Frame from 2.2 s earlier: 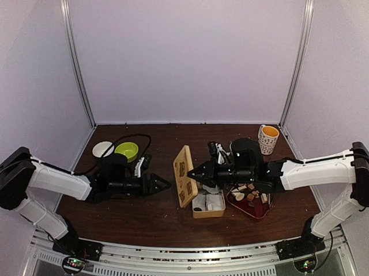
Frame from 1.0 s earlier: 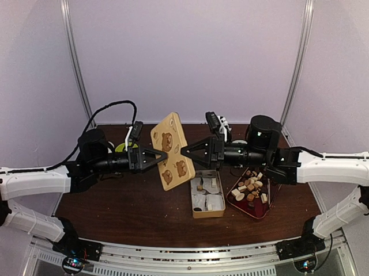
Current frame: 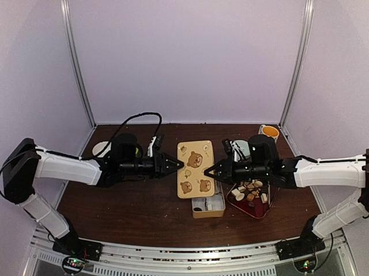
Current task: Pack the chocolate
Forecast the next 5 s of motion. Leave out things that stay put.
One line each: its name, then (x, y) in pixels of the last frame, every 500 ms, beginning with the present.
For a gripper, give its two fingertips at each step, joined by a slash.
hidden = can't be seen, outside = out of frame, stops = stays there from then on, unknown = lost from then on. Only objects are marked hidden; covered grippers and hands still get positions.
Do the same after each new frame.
yellow tin lid with bear print: (195, 169) (201, 175) (205, 180) (208, 186) (209, 187) (209, 188) (209, 189) (209, 189) (210, 189) (209, 188) (199, 180)
robot's left gripper: (180, 168)/(183, 165) (188, 177)/(192, 174) (189, 179)/(193, 176) (193, 181)/(197, 178) (197, 184)/(200, 181) (193, 187)/(199, 184) (188, 187)/(195, 185) (189, 185)/(197, 183) (194, 179)/(200, 178) (196, 179)/(198, 178) (194, 168)/(196, 167)
robot's right gripper: (206, 172)/(208, 174) (212, 180)/(215, 181) (214, 185)/(218, 186) (217, 190)/(224, 191) (218, 187)/(225, 188) (217, 185)/(224, 186) (217, 185)/(224, 186) (216, 178)/(224, 179) (217, 177)/(225, 178) (218, 176)/(225, 177) (219, 170)/(227, 172)

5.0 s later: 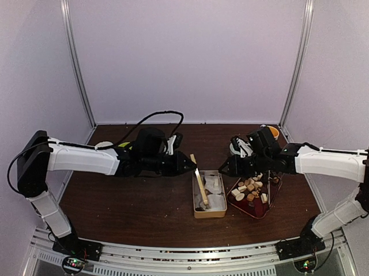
yellow tin lid with bear print: (199, 179) (186, 187) (171, 192) (167, 192) (166, 192) (165, 192) (164, 193) (162, 193) stops
robot's left gripper: (194, 168)/(196, 167) (191, 167)/(193, 165) (172, 182)/(182, 178) (140, 176)/(155, 175) (134, 183)/(149, 182) (134, 193)/(147, 190) (137, 195)/(150, 191) (137, 196)/(150, 193) (136, 196)/(149, 192) (138, 197)/(150, 193) (144, 193)/(153, 189)
robot's right gripper: (219, 170)/(227, 172) (218, 173)/(226, 174) (209, 179)/(218, 179) (187, 189)/(198, 188) (171, 181)/(180, 179) (182, 178)/(182, 178) (185, 186)/(185, 186) (178, 202)/(178, 201) (167, 190)/(181, 186) (162, 191)/(178, 187) (165, 194)/(175, 193)

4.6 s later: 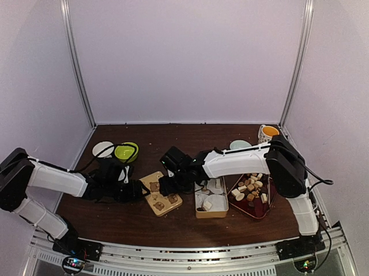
yellow tin lid with bear print: (160, 193) (159, 194) (158, 193) (156, 191) (155, 190) (159, 189) (186, 185) (201, 188) (205, 184) stops
robot's left gripper: (139, 196)/(150, 193) (145, 192)/(154, 189) (143, 196)/(152, 192) (142, 197)/(150, 193) (143, 198)/(151, 194) (138, 192)/(149, 186) (143, 187)/(154, 183) (165, 192)/(176, 189) (181, 192)/(190, 189) (188, 198)/(195, 195) (193, 196)/(198, 193)
robot's right gripper: (161, 191)/(174, 189) (166, 196)/(175, 195) (159, 189)/(166, 190) (159, 189)/(165, 190) (157, 190)/(161, 191) (159, 185)/(161, 185) (187, 180)/(188, 180) (206, 185)/(207, 185) (210, 179)/(211, 180) (212, 181)/(213, 182) (214, 183)/(216, 185)

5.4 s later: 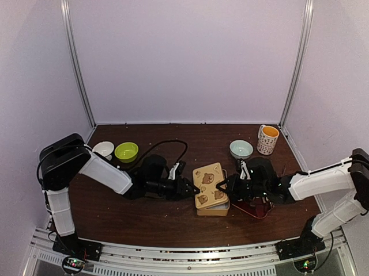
yellow tin lid with bear print: (210, 185) (210, 185) (213, 187) (213, 189) (214, 189) (215, 190) stops
robot's left gripper: (195, 194)/(200, 192) (195, 195)/(201, 193) (196, 195)/(202, 194) (196, 195)/(202, 194) (197, 195)/(203, 194) (198, 194)/(204, 193) (200, 194)/(204, 193) (201, 189)/(206, 189) stops
robot's right gripper: (217, 186)/(220, 188) (217, 187)/(221, 189) (219, 192)/(226, 193) (222, 195)/(231, 196) (224, 196)/(235, 197) (224, 202)/(231, 203) (225, 205)/(232, 206) (225, 202)/(232, 203) (225, 198)/(231, 200) (224, 197)/(231, 199) (228, 189)/(242, 192)

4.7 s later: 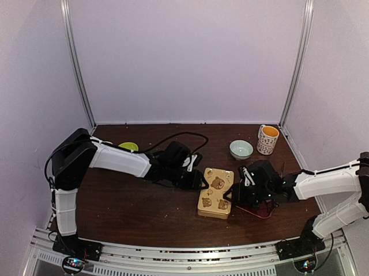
yellow tin lid with bear print: (216, 191) (216, 191) (216, 191) (215, 192) (212, 195) (209, 197) stops
yellow tin box with paper cups: (216, 195) (216, 195) (216, 195) (215, 196) (212, 198) (209, 201) stops
robot's left gripper: (201, 187)/(208, 187) (201, 187)/(208, 187) (201, 186)/(208, 186) (201, 186)/(208, 186) (201, 186)/(208, 186) (201, 186)/(207, 186) (201, 186)/(208, 186) (201, 187)/(208, 187) (201, 186)/(208, 186) (194, 181)/(204, 183) (185, 159)/(197, 161)
robot's right gripper: (224, 196)/(234, 198) (231, 180)/(244, 182) (220, 170)/(232, 168) (213, 173)/(223, 171) (218, 180)/(224, 180) (221, 182)/(225, 182) (220, 181)/(223, 181) (221, 182)/(223, 183) (221, 182)/(225, 182) (229, 175)/(234, 175) (235, 159)/(242, 160)

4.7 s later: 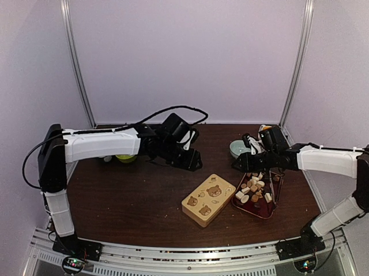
robot's left gripper: (190, 165)/(202, 167) (183, 172)/(194, 175) (185, 189)/(185, 189) (188, 197)/(188, 197) (189, 199)/(189, 199) (191, 204)/(191, 204) (203, 206)/(204, 207) (208, 207)/(208, 207) (211, 213)/(211, 214) (183, 187)/(184, 187) (115, 153)/(139, 157)
robot's right gripper: (232, 166)/(238, 166) (237, 163)/(244, 163) (240, 182)/(240, 182) (232, 184)/(232, 184) (232, 187)/(232, 187) (218, 172)/(218, 172) (213, 176)/(213, 176) (211, 174)/(211, 174) (214, 172)/(214, 172) (247, 149)/(247, 149) (282, 145)/(304, 151)

